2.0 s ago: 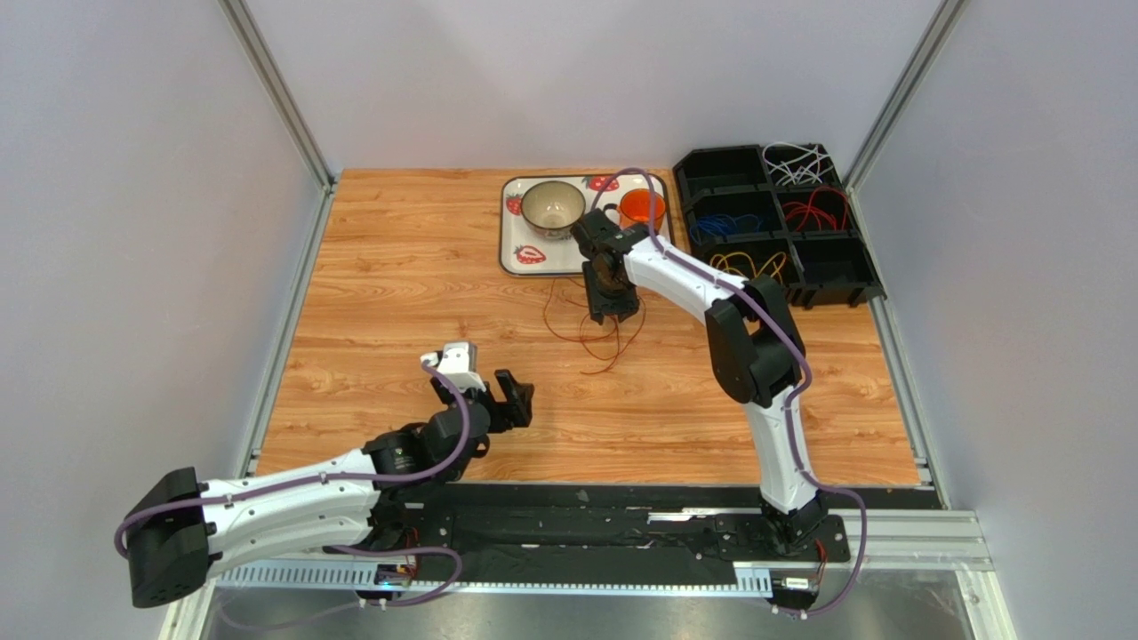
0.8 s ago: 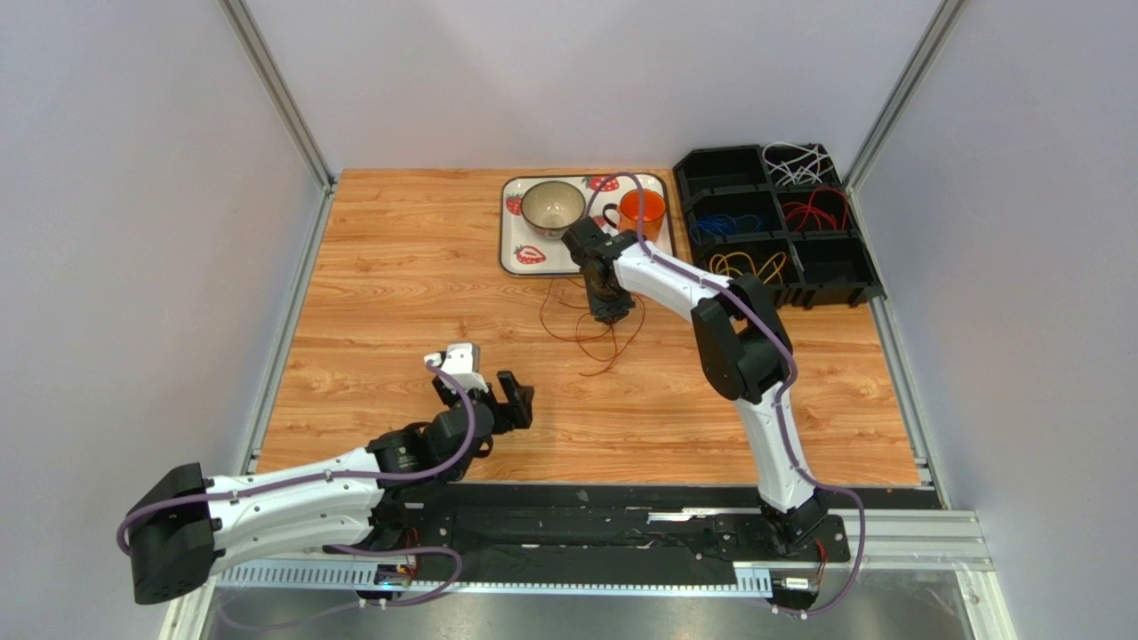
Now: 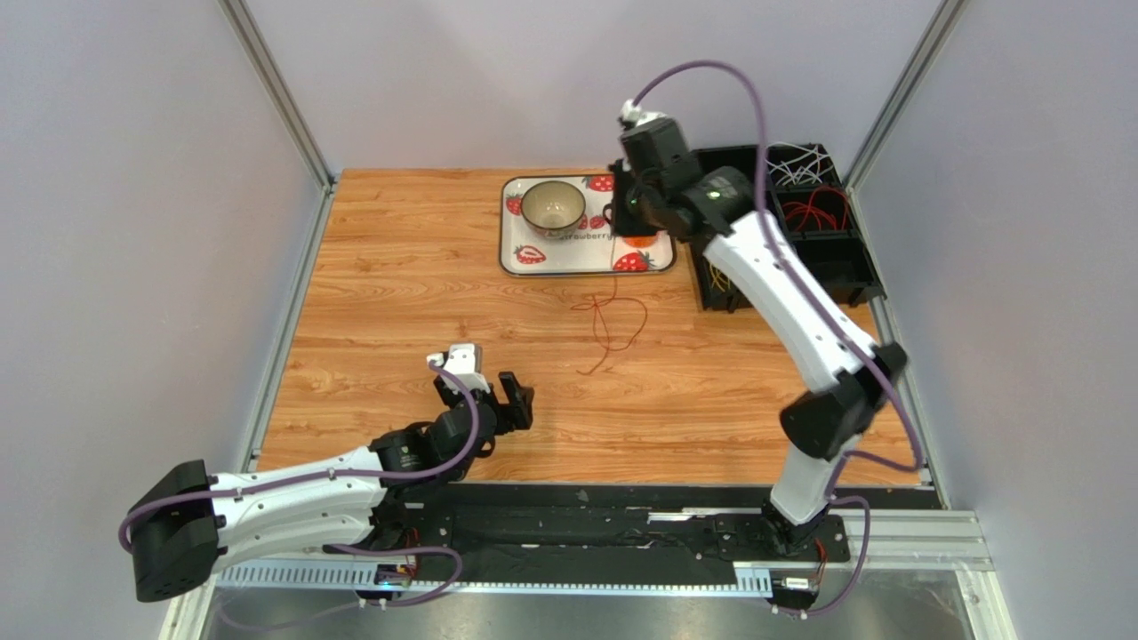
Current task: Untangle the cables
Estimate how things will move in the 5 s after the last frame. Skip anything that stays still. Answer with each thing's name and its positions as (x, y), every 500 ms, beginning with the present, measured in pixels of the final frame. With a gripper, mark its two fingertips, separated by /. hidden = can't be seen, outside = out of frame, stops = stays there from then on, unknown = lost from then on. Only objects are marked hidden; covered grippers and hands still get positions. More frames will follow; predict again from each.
thin red cable: (613, 315) (647, 320) (637, 357) (635, 356) (635, 356) (635, 355) (637, 347) (639, 324) (635, 266) (662, 190) (700, 162)
robot's right gripper: (614, 225)/(614, 225) (671, 197)/(671, 197) (659, 309)/(659, 309) (635, 318)/(657, 317) (657, 332)/(696, 335) (661, 342)/(691, 343) (666, 342)/(675, 342) (664, 347)/(664, 347) (666, 263)/(666, 263) (693, 188)/(693, 188) (726, 147)/(726, 147)

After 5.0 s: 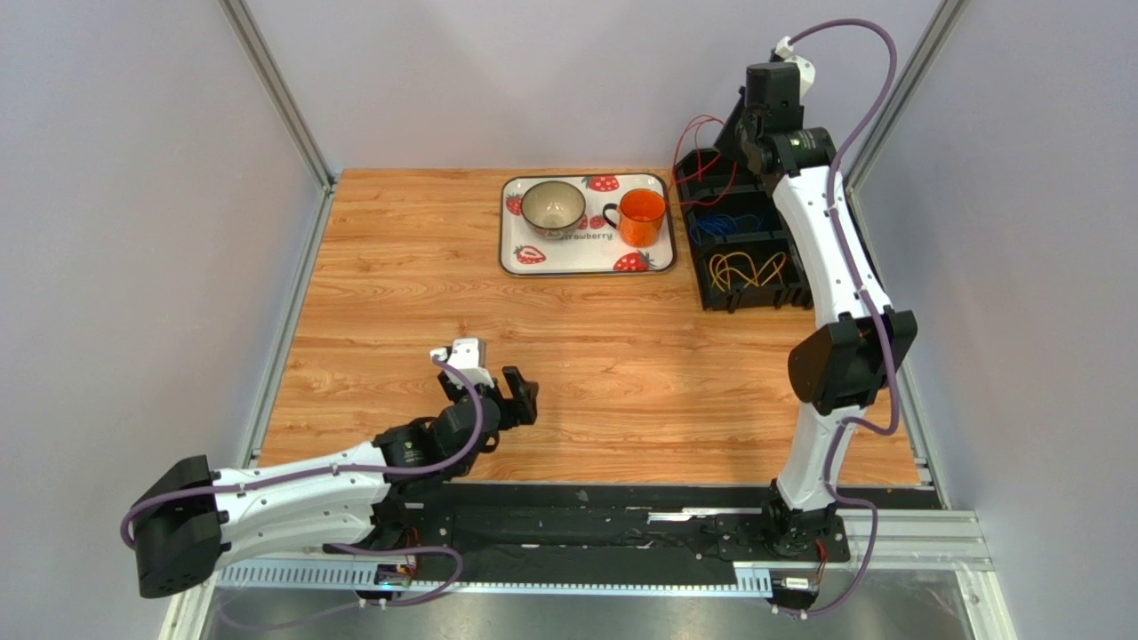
robot's right gripper: (728, 142)/(728, 142) (736, 123)/(736, 123) (743, 127)/(743, 127) (743, 133)/(743, 133) (753, 137)/(753, 137) (751, 133)/(772, 144) (742, 140)/(762, 154) (720, 162)/(752, 184) (755, 281)/(769, 292) (763, 315)/(763, 315) (746, 301)/(746, 301)

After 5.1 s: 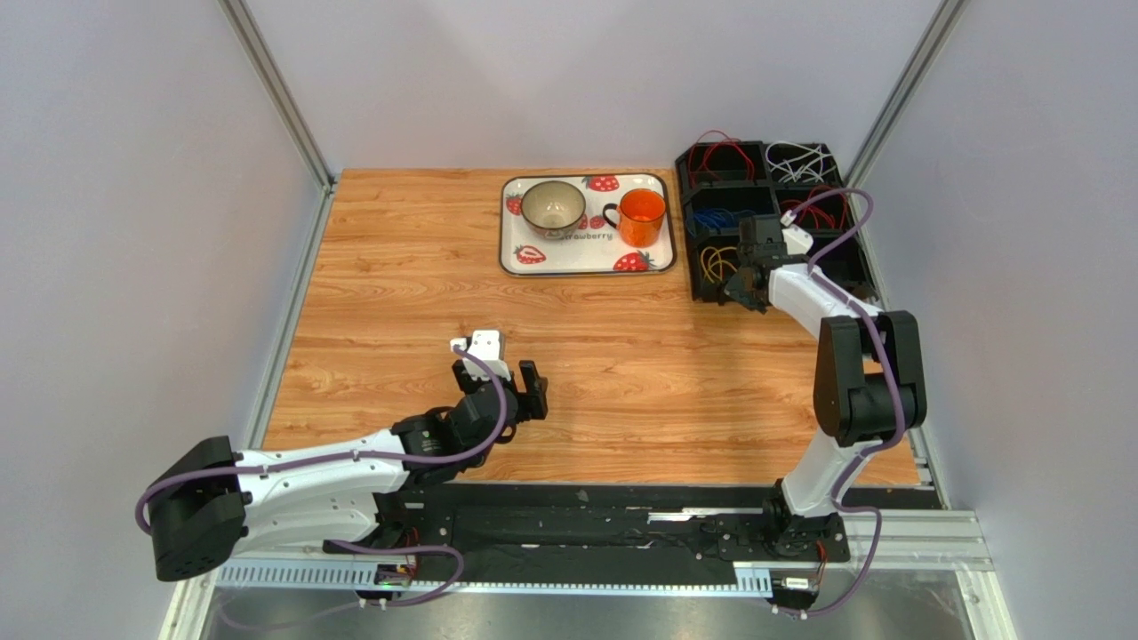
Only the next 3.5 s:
robot's right gripper: (741, 299)/(741, 299) (728, 295)/(732, 297) (697, 290)/(743, 311) (728, 316)/(777, 335) (747, 329)/(787, 339) (757, 335)/(808, 349) (744, 326)/(794, 335) (739, 312)/(788, 317)

